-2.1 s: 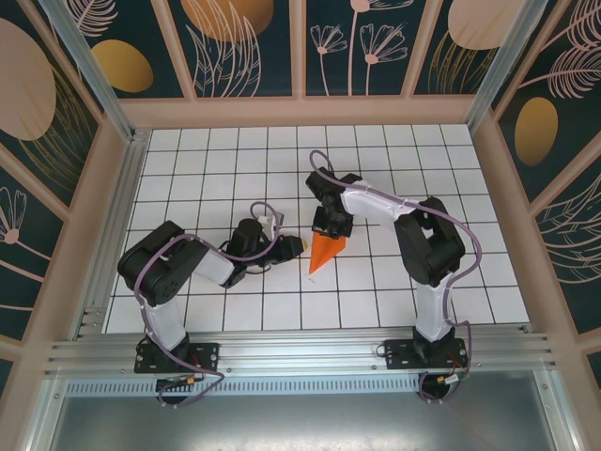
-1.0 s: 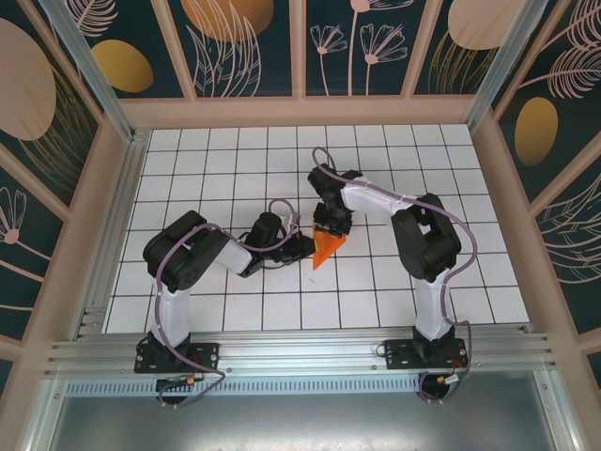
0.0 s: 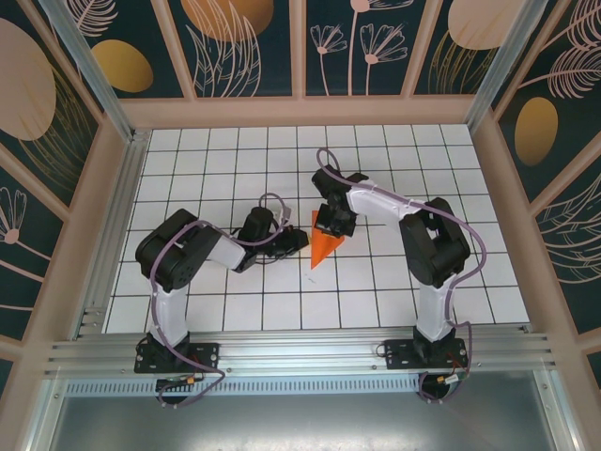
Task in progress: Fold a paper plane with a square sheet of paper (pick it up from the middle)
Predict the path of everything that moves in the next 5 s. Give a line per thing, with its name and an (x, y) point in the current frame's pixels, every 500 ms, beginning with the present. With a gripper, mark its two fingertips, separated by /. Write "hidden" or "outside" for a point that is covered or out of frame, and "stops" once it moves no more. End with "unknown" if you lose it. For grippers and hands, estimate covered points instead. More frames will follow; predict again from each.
robot's left gripper: (310, 242)/(311, 241) (315, 210)/(317, 209) (316, 212)/(316, 212) (315, 212)/(316, 212) (299, 244)/(302, 243) (304, 267)/(310, 267) (312, 261)/(319, 262) (312, 261)/(320, 262) (312, 261)/(323, 263) (313, 260)/(321, 261) (313, 260)/(315, 260)

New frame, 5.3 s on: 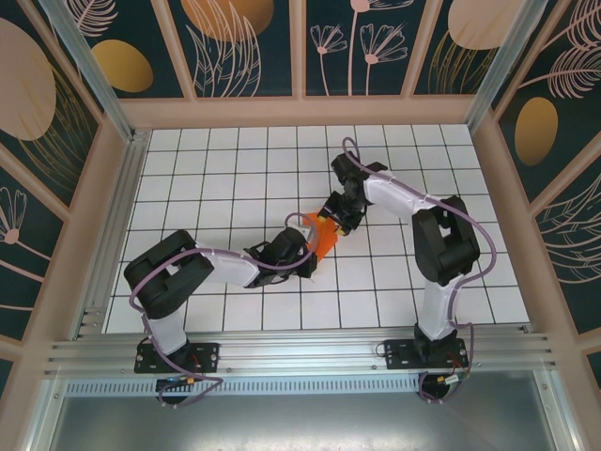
orange folded paper: (320, 236) (315, 241) (310, 242) stops
robot's left gripper: (314, 260)/(314, 261) (308, 268)/(308, 268) (302, 265)/(302, 265) (300, 264)/(300, 264) (300, 263)/(300, 263) (300, 263)/(300, 263) (298, 261)/(303, 258) (291, 251)/(298, 246) (298, 249)/(305, 245) (304, 253)/(308, 250) (303, 252)/(306, 251)
robot's right gripper: (324, 222)/(336, 231) (335, 222)/(338, 225) (320, 240)/(323, 241) (321, 239)/(324, 241) (309, 228)/(317, 231) (305, 238)/(313, 241) stops

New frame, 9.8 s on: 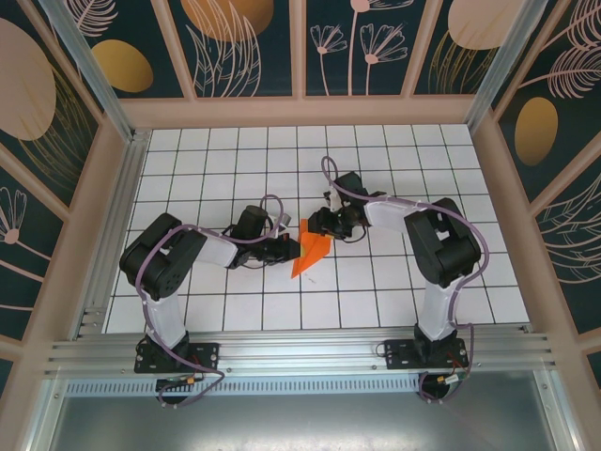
robot's left gripper: (304, 253)/(304, 253) (299, 250)/(305, 248) (291, 252)/(298, 250) (292, 261)/(298, 260) (290, 262)/(297, 262) stops

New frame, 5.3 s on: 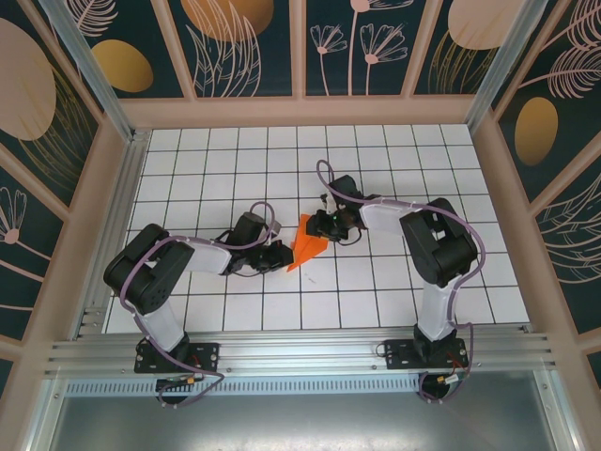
robot's left gripper: (293, 262)/(295, 261) (287, 243)/(297, 238) (294, 246)/(302, 242) (297, 245)/(299, 244) (298, 245)/(301, 243) (291, 241)/(300, 237) (299, 248)/(303, 247) (295, 255)/(299, 254) (293, 254)/(297, 254) (293, 254)/(296, 254) (293, 240)/(297, 239)

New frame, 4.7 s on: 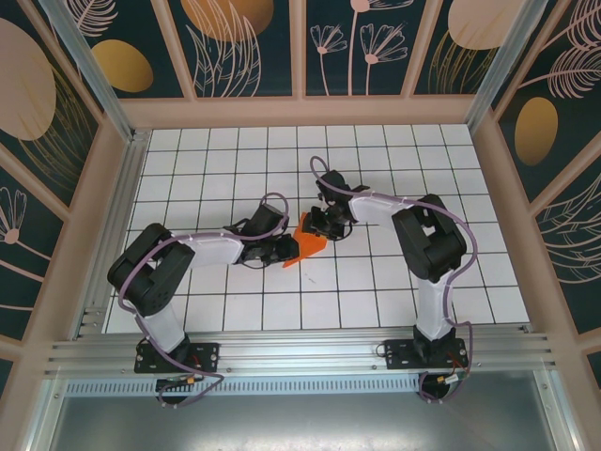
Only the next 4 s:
robot's left gripper: (293, 253)/(297, 253) (293, 240)/(297, 239) (298, 253)/(302, 252) (294, 258)/(298, 257) (291, 260)/(294, 259) (288, 266)/(291, 266) (295, 260)/(298, 260) (291, 260)/(293, 259) (289, 261)/(291, 261)

